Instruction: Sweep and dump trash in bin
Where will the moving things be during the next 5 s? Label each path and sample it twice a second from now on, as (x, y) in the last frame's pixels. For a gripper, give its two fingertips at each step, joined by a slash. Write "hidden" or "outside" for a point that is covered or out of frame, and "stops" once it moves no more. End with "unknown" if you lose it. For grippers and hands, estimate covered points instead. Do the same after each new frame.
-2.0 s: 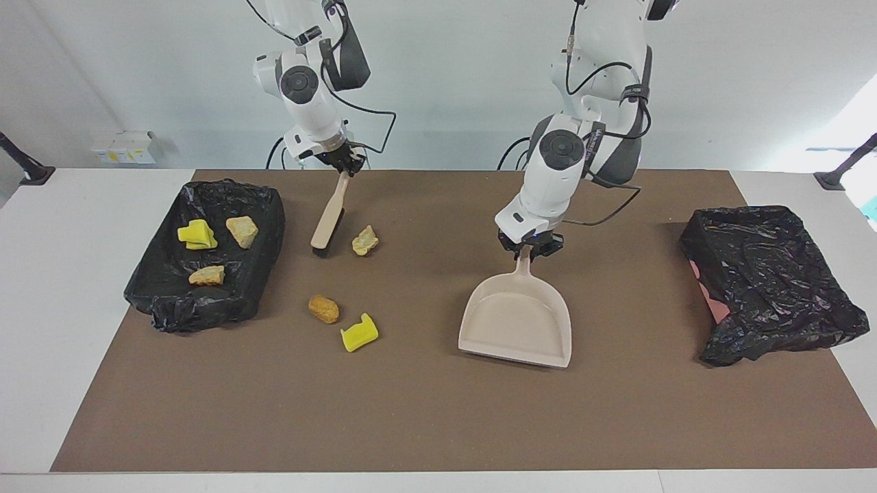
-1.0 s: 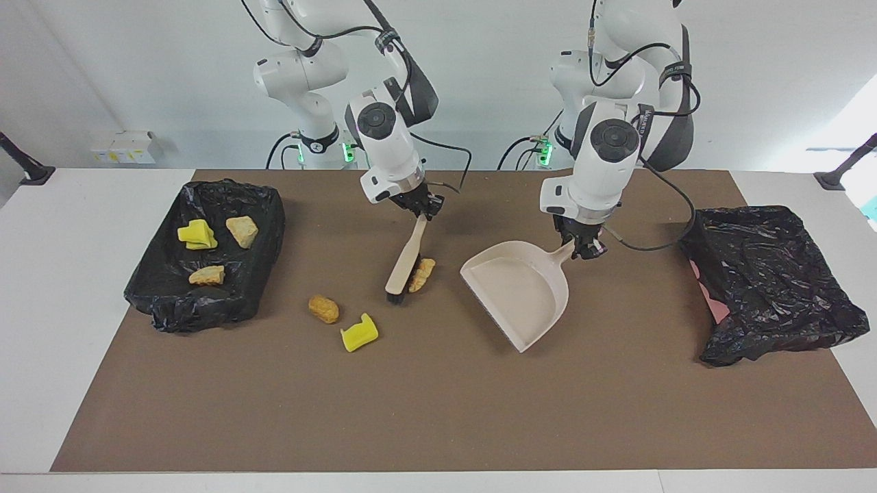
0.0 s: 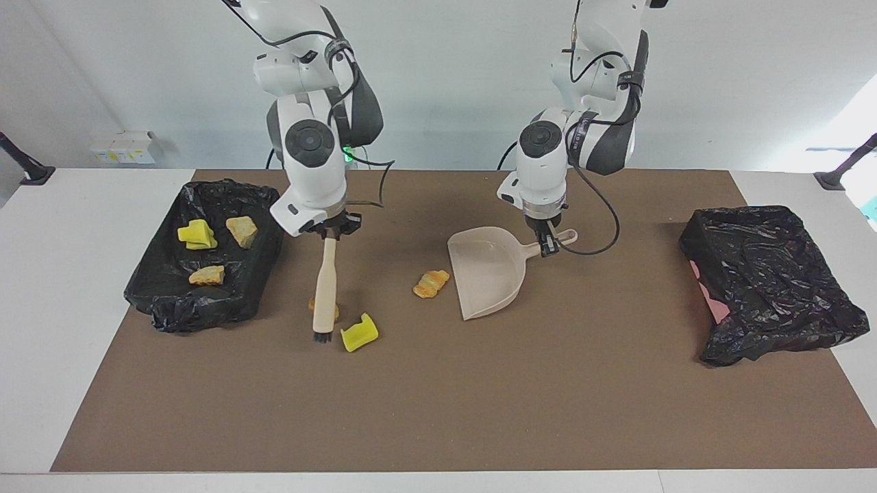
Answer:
beige hand brush: (326, 288) (296, 309) (349, 302) (428, 282) (453, 252) (426, 229) (438, 214) (462, 212) (470, 212) stops
beige dustpan: (492, 270) (490, 268) (486, 263) (486, 263) (488, 265) (500, 273) (553, 278) (633, 276) (715, 274) (782, 266) (813, 258)
small croissant: (432, 283) (432, 283) (435, 281) (457, 265) (487, 244) (498, 251) (549, 253) (627, 249) (702, 247) (766, 242) (790, 236)
oval golden bread roll: (323, 308) (326, 307) (362, 296) (437, 273) (481, 260) (492, 270) (545, 273) (625, 271) (707, 268) (773, 261) (793, 257)
yellow sponge piece: (359, 333) (360, 332) (384, 324) (460, 293) (503, 278) (516, 287) (572, 295) (655, 295) (744, 291) (813, 281) (835, 273)
robot's left gripper: (541, 246)/(544, 256) (539, 245)/(543, 255) (535, 239)/(538, 249) (535, 239)/(538, 249) (532, 241)/(537, 250) (545, 250)/(550, 259) (605, 255)/(611, 266) (696, 254)/(704, 266) (775, 244)/(786, 255) (857, 233)/(869, 243) outside
robot's right gripper: (324, 237)/(335, 238) (290, 258)/(302, 258) (325, 258)/(335, 255) (401, 244)/(410, 239) (435, 219)/(444, 216) (403, 180)/(414, 178) (421, 171)/(432, 170) (452, 179)/(461, 178) (463, 180)/(472, 180) (458, 182)/(477, 182) (413, 177)/(435, 177)

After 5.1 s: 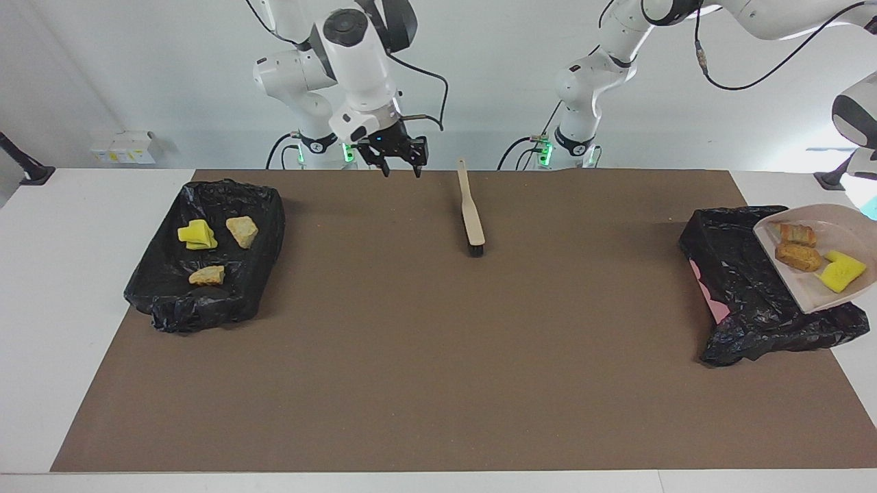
beige dustpan: (821, 256) (833, 244) (839, 229) (838, 222) (831, 222) (810, 217) (724, 239) (649, 255) (585, 265) (526, 289) (490, 321)
small croissant: (796, 234) (776, 241) (758, 249) stops
oval golden bread roll: (799, 256) (773, 274) stops
yellow sponge piece: (841, 271) (837, 264) (828, 253) (812, 251) (780, 260) (789, 264) (801, 270) stops
robot's left gripper: outside outside outside outside outside outside (779, 179)/(792, 188) (672, 195)/(687, 200) (588, 204)/(602, 206) (517, 232)/(530, 233) (483, 268)/(495, 269)
robot's right gripper: (390, 175)/(418, 175) (306, 167)/(348, 169) (248, 160)/(299, 166) (244, 158)/(293, 163) (241, 158)/(290, 164) (236, 159)/(285, 164) (222, 160)/(272, 166) (212, 161)/(263, 166) stops

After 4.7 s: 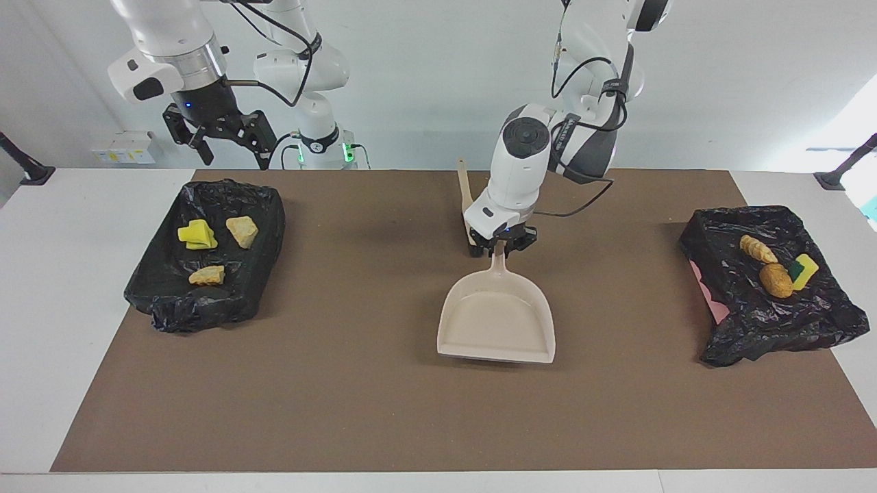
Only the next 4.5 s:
beige dustpan: (496, 311) (485, 329) stops
robot's left gripper: (491, 255)/(504, 256) (475, 274)/(488, 275) (469, 277)/(501, 278) (510, 290)/(550, 287) (593, 280)/(637, 278) (647, 251)/(694, 250) (665, 229)/(712, 229) (674, 199)/(721, 198) stops

